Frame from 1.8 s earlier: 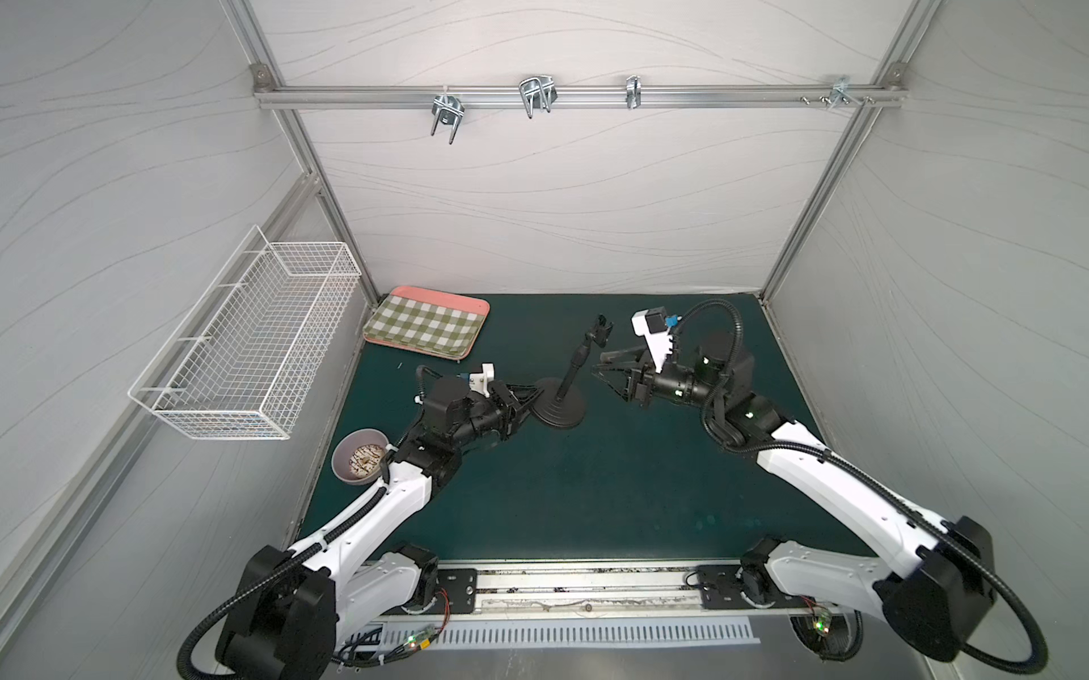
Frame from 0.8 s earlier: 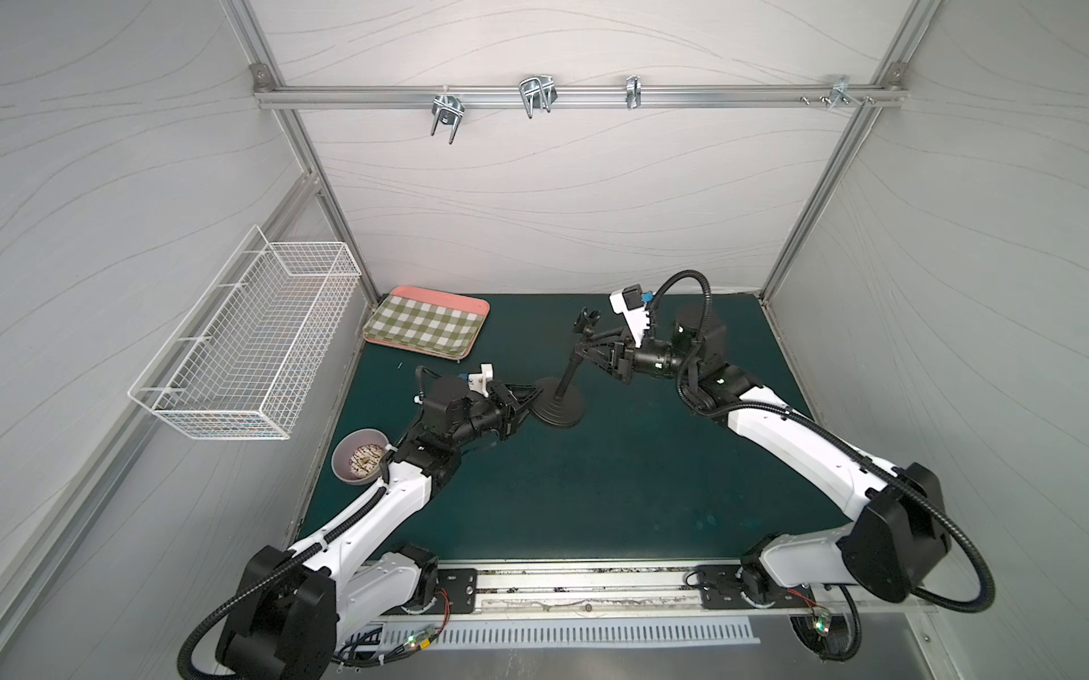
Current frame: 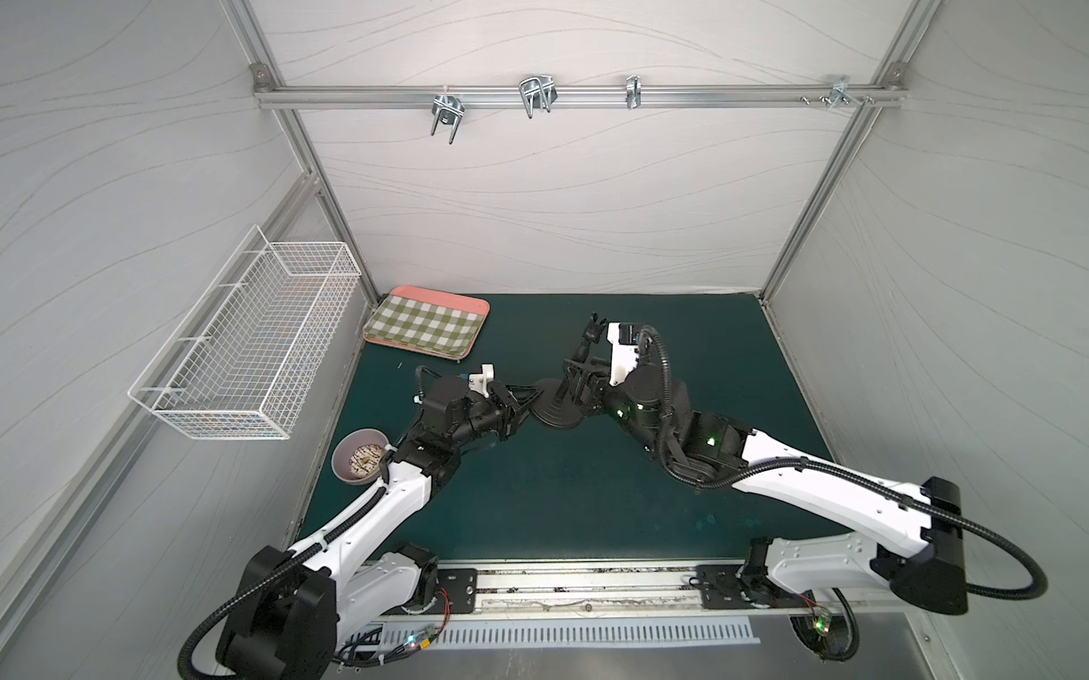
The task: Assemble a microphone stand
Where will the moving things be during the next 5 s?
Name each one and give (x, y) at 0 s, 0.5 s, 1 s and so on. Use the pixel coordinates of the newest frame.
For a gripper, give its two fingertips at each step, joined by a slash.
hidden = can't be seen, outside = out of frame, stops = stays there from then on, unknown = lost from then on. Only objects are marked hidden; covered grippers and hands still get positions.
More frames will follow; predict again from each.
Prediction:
right gripper: (577, 357)/(567, 362) (583, 348)/(576, 358) (584, 344)/(579, 355) (581, 348)/(574, 356) (589, 351)/(579, 360) (602, 349)/(592, 360) (598, 347)/(589, 359) (582, 346)/(574, 356) (579, 352)/(569, 358) (592, 356)/(580, 362) (609, 354)/(597, 363)

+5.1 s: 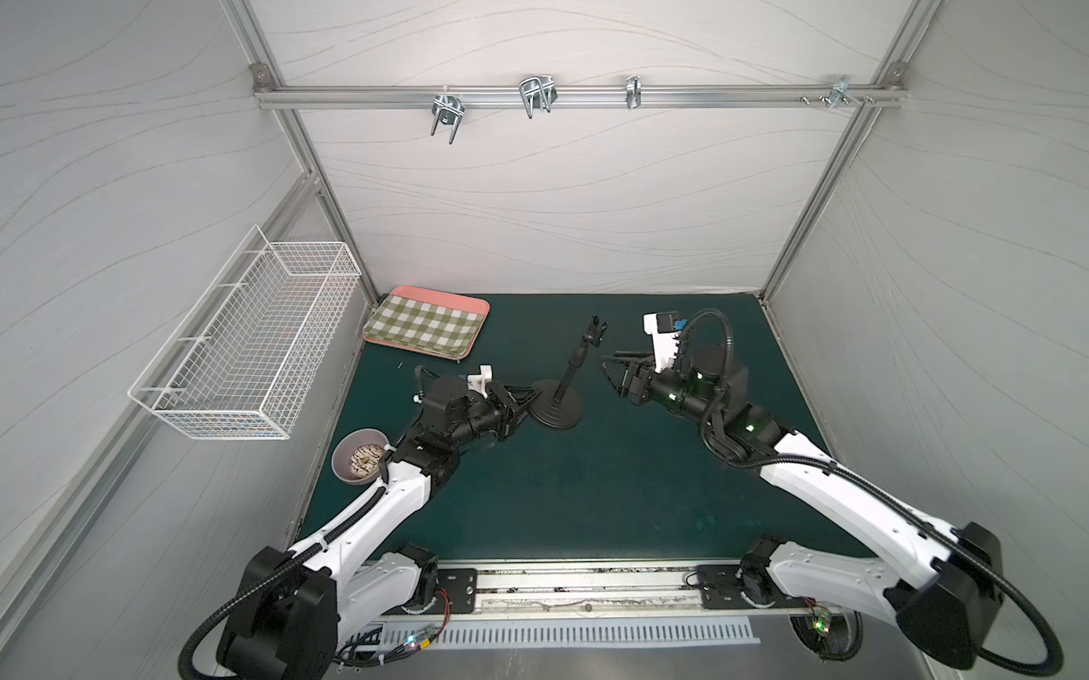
right gripper: (613, 354)/(601, 364) (594, 349)/(584, 360) (575, 345)/(567, 355) (585, 359)/(569, 364) (601, 372)/(572, 377) (595, 357)/(576, 368) (581, 350)/(571, 363) (581, 352)/(570, 360) (588, 362)/(568, 363) (598, 361)/(576, 365) (594, 347)/(582, 363)

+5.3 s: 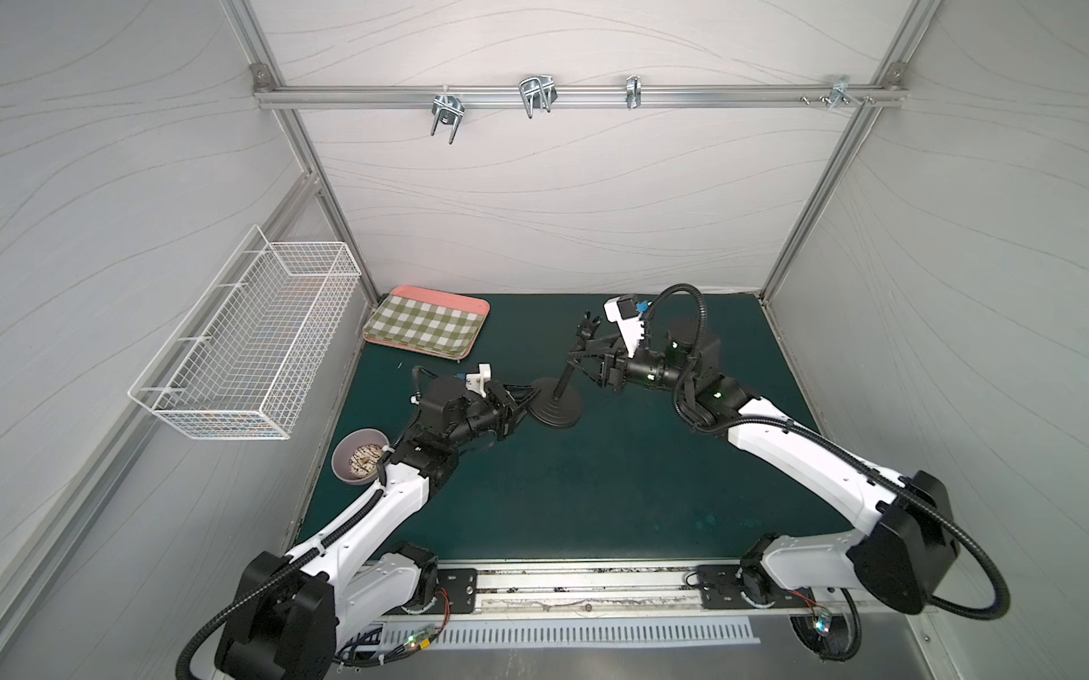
right gripper: (578, 343)/(568, 360) (578, 349)/(567, 357) (597, 354)/(579, 360) (604, 355)/(581, 365) (583, 349)/(566, 365) (578, 346)/(568, 355) (578, 348)/(565, 354) (618, 364)/(590, 372) (582, 355)/(572, 377) (577, 347)/(570, 366) (577, 343)/(570, 362)

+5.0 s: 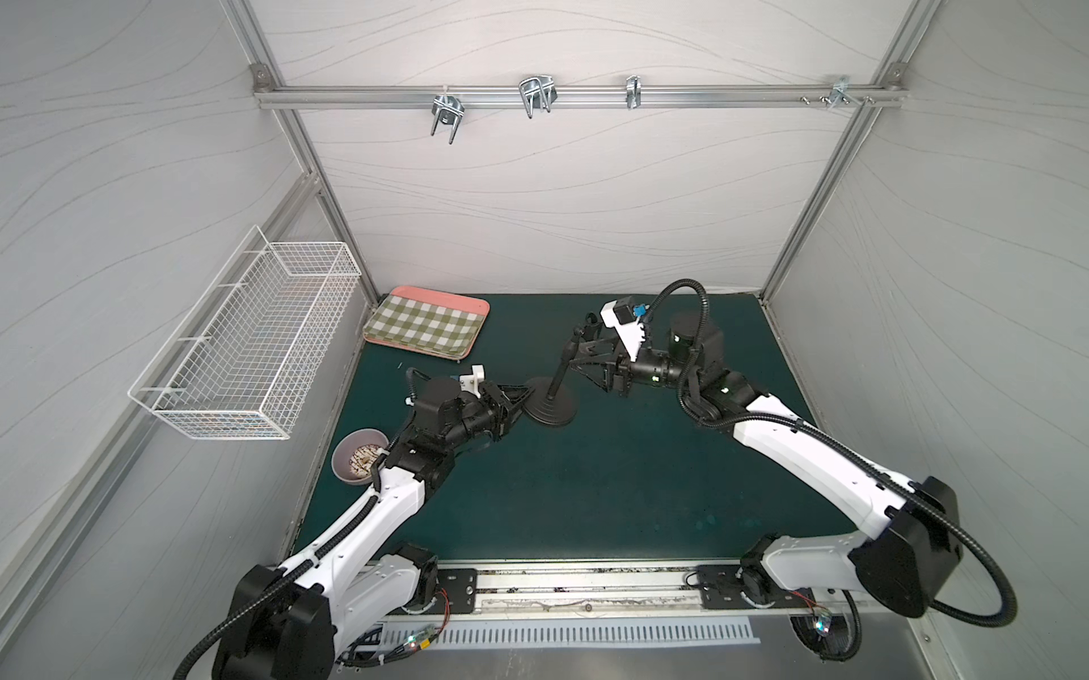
right gripper: (577, 343)/(570, 362) (570, 338)/(560, 352) (574, 348)/(561, 356) (596, 363)/(572, 367) (600, 354)/(581, 371) (580, 343)/(567, 364) (573, 341)/(561, 358) (570, 340)/(558, 353) (567, 338)/(555, 348) (569, 345)/(556, 351) (605, 359)/(578, 365)

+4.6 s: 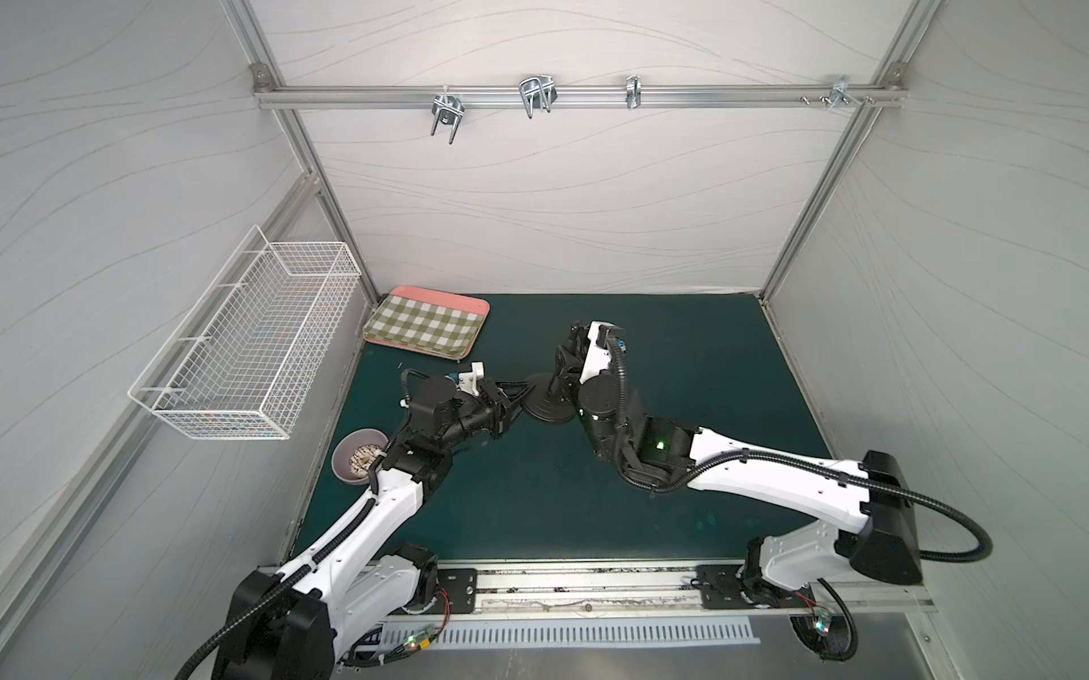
right gripper: (570, 347)/(556, 352) (614, 362)/(584, 369) (597, 354)/(574, 363) (579, 346)/(564, 358) (564, 340)/(555, 353) (561, 343)/(549, 349) (564, 350)/(546, 357) (578, 363)/(547, 383) (592, 363)/(579, 381) (568, 351)/(557, 365) (573, 362)/(564, 374)

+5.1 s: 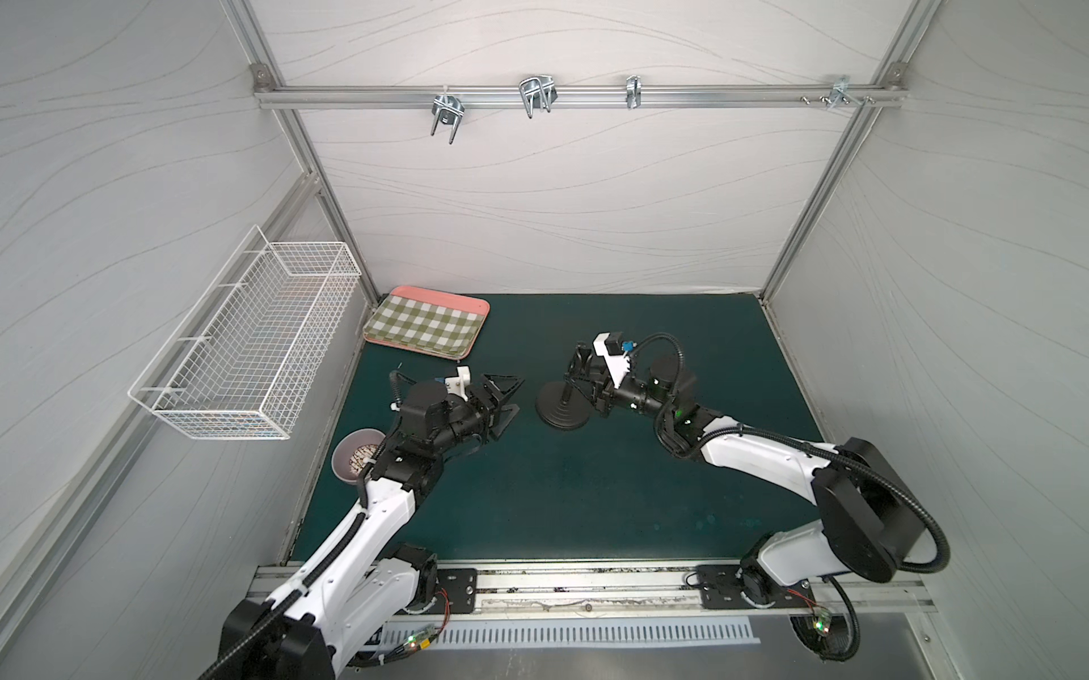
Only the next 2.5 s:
round black stand base: (563, 405) (591, 429) stops
black pole with microphone clip: (573, 371) (590, 405) stops
left gripper: (522, 381)/(517, 408) (493, 390)/(494, 410) (462, 398)/(472, 419) (448, 397)/(461, 418) (453, 388)/(460, 408) (455, 389)/(461, 409)
right gripper: (575, 365)/(567, 377) (592, 398)/(582, 407) (602, 404)/(589, 412) (652, 403)/(633, 405) (700, 401)/(697, 418) (687, 391)/(684, 408)

